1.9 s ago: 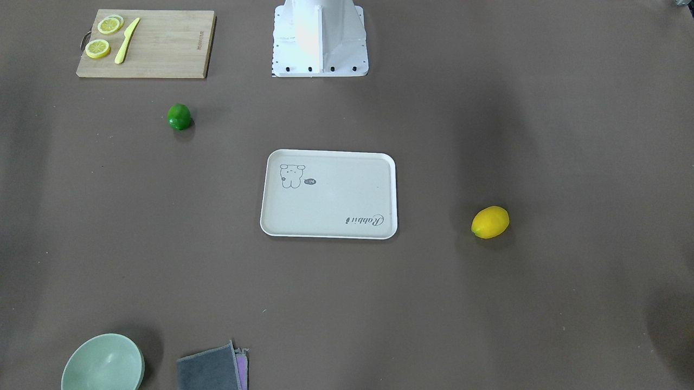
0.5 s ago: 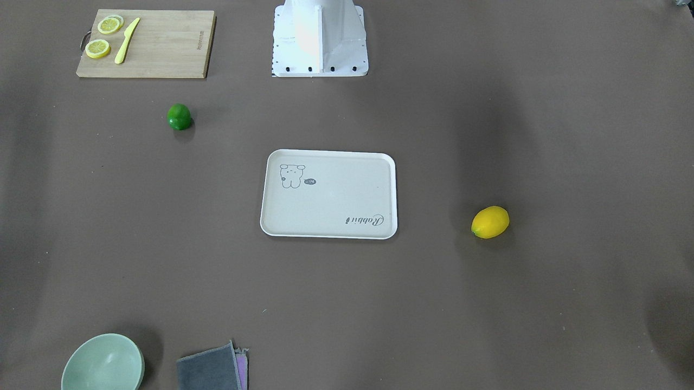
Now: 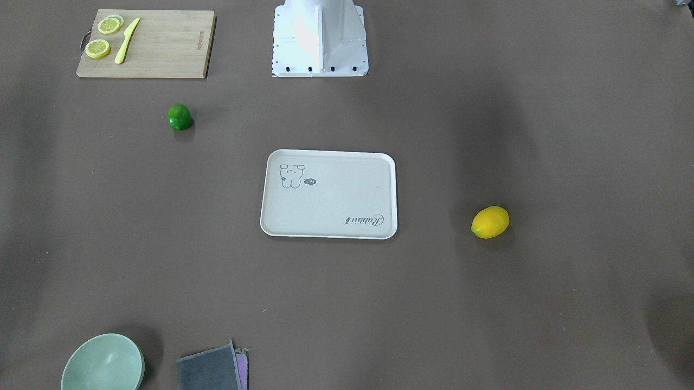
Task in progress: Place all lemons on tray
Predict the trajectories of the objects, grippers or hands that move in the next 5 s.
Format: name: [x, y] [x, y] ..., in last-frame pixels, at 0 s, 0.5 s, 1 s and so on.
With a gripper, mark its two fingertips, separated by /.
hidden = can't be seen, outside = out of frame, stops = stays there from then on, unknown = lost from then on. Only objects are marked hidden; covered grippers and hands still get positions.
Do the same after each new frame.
robot's left gripper: outside outside outside outside/[664, 179] [617, 211]/[573, 188] [541, 229]/[501, 203] [524, 244]/[484, 216] [511, 252]/[472, 224] [508, 251]/[469, 222] [508, 255]/[471, 225] [511, 257]/[475, 226]
robot's right gripper: outside outside outside outside outside [44, 151]/[7, 151] [129, 136]/[95, 137] [180, 119]/[146, 120] [192, 113]/[158, 114] [195, 114]/[162, 115] [189, 119]/[169, 119]

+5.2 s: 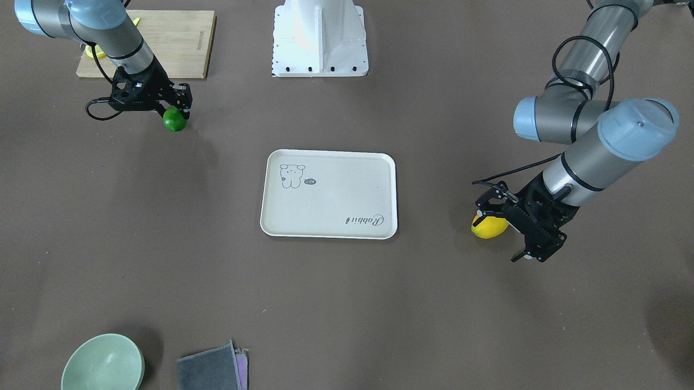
green lime: [173, 118] [180, 121] [195, 127] [209, 133] [225, 137] [244, 155] [264, 174] [283, 193] [286, 194] stops
yellow lemon: [490, 222] [490, 222] [490, 222] [490, 222] [480, 215] [442, 204] [401, 194] [360, 183] stops
robot's left gripper: [512, 257]/[477, 226] [512, 252]/[481, 220] [506, 239]/[478, 210] [503, 232]/[476, 204] [491, 226]/[471, 205] [442, 216]/[420, 197] [380, 197]/[358, 180] [369, 190]/[347, 174] [376, 192]/[346, 170] [405, 209]/[372, 185] [477, 242]/[436, 219]
robot's right gripper: [188, 118]/[169, 119] [195, 120]/[175, 120] [218, 125]/[196, 124] [226, 134]/[204, 132] [241, 137]/[219, 136] [262, 150]/[240, 148] [288, 184]/[266, 183] [297, 194]/[275, 192] [310, 192]/[275, 190] [258, 182]/[215, 180] [144, 176]/[97, 175]

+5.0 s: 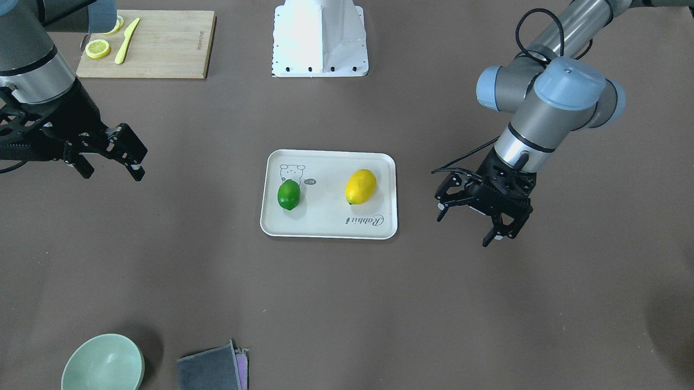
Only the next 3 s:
robot's left gripper: [481, 243]/[440, 221] [583, 260]/[535, 248] outside outside outside outside outside
robot's right gripper: [141, 178]/[94, 176] [85, 203]/[31, 201] [8, 177]/outside outside outside outside outside

